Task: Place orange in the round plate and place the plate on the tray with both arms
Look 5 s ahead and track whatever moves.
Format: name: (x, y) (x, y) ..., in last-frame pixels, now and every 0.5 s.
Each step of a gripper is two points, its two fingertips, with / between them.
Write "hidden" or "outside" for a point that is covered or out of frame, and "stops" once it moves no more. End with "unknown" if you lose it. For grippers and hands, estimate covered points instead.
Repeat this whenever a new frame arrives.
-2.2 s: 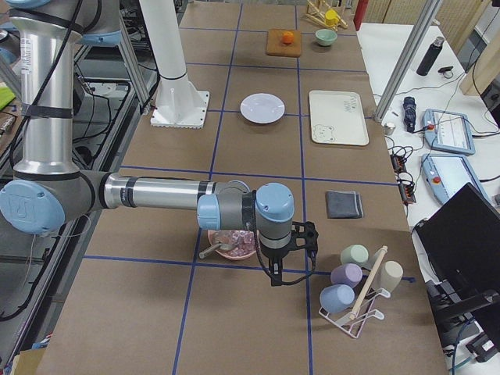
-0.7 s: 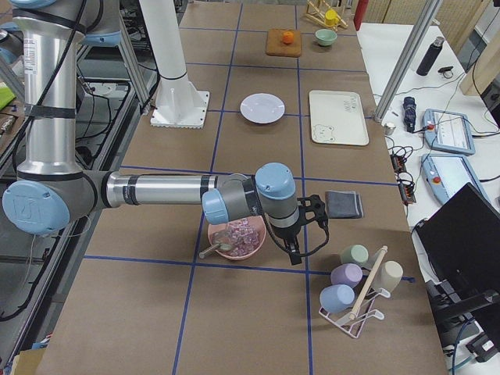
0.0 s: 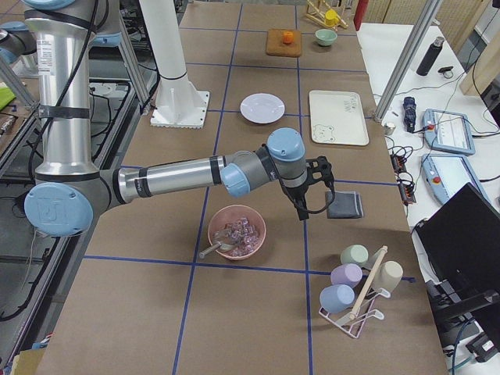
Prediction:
orange: (287, 37) (287, 37) (287, 37) (287, 37) (287, 37) (288, 37) (289, 39) (290, 49) (292, 59) (293, 67) hidden
robot's left gripper: outside (300, 7)/(298, 14) (295, 21)/(293, 28) (292, 30)/(290, 36) (287, 35)/(284, 41) (286, 37)/(284, 42) (287, 38)/(285, 43) (294, 38)/(292, 42) (297, 49)/(295, 51) (285, 74)/(284, 78) (264, 95)/(262, 101)
robot's right gripper: (296, 193)/(303, 217) (293, 167)/(294, 188) (288, 162)/(287, 181) (286, 161)/(287, 180) (286, 163)/(287, 182) (286, 163)/(286, 182) (286, 163)/(286, 182) (286, 161)/(286, 180) (286, 155)/(286, 174) (284, 144)/(283, 163) (278, 129)/(273, 147)

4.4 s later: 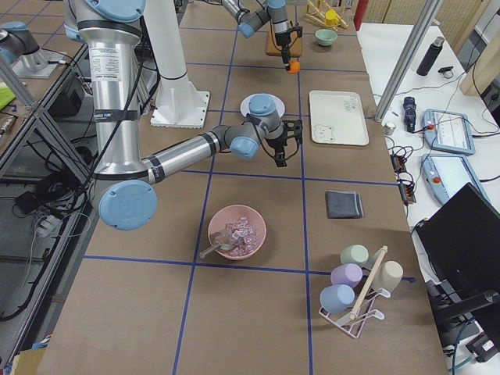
orange: (293, 67) hidden hidden hidden (262, 111) stops
robot's left gripper: (288, 70)/(287, 74) (266, 93)/(264, 99) (259, 104)/(257, 109) (261, 102)/(259, 110) (271, 88)/(268, 95) (300, 46)/(297, 53) (318, 5)/(313, 12) outside stops
robot's right gripper: (285, 146)/(284, 165) (279, 130)/(274, 148) (273, 123)/(268, 141) (268, 119)/(262, 137) (264, 114)/(258, 131) (260, 105)/(253, 123) (254, 101)/(247, 118) (255, 102)/(246, 118) (253, 110)/(244, 125) (253, 109)/(245, 123) (254, 107)/(246, 120)

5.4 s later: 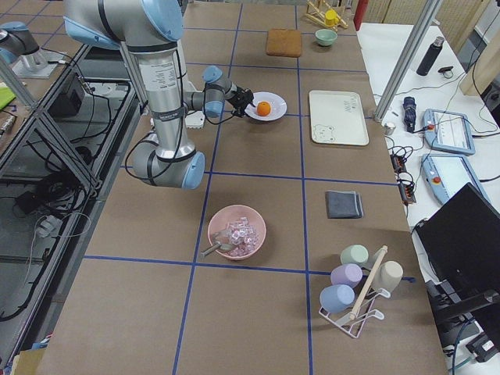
orange: (263, 109) (263, 105) (264, 102) (266, 101) (268, 99) (271, 99) (274, 99) (279, 97) (288, 95) (299, 95) (310, 95)
round white plate: (265, 106) (266, 104) (267, 103) (269, 102) (271, 102) (271, 101) (272, 101) (275, 99) (283, 96) (293, 95) (304, 94)
robot's right gripper: (253, 111)/(251, 114) (252, 111)/(250, 114) (255, 104)/(254, 106) (257, 102)/(256, 103) (258, 101)/(257, 102) (259, 98)/(258, 99) (260, 98)/(259, 99) (263, 95)/(263, 95) (268, 92)/(268, 93) (279, 90)/(278, 91) (303, 92)/(303, 93)

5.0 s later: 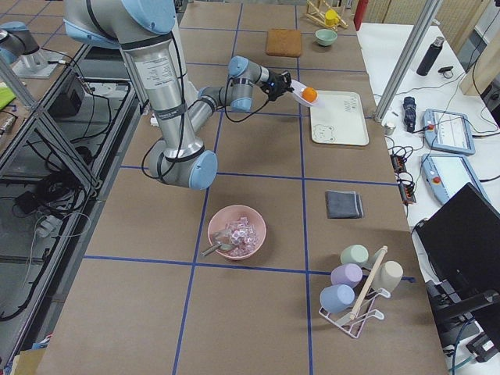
orange: (309, 95) (339, 102) (341, 105) (339, 109) (338, 112) stops
round white plate: (303, 94) (334, 100) (336, 105) (334, 109) (332, 113) stops
robot's right gripper: (303, 92)/(302, 93) (327, 96)/(326, 97) (326, 102)/(325, 103) (319, 104)/(310, 115) (300, 112)/(292, 126) (311, 132)/(309, 146) (318, 172)/(324, 192) (296, 215)/(302, 241) (281, 232)/(287, 258) (274, 242)/(280, 269) (271, 244)/(276, 271)

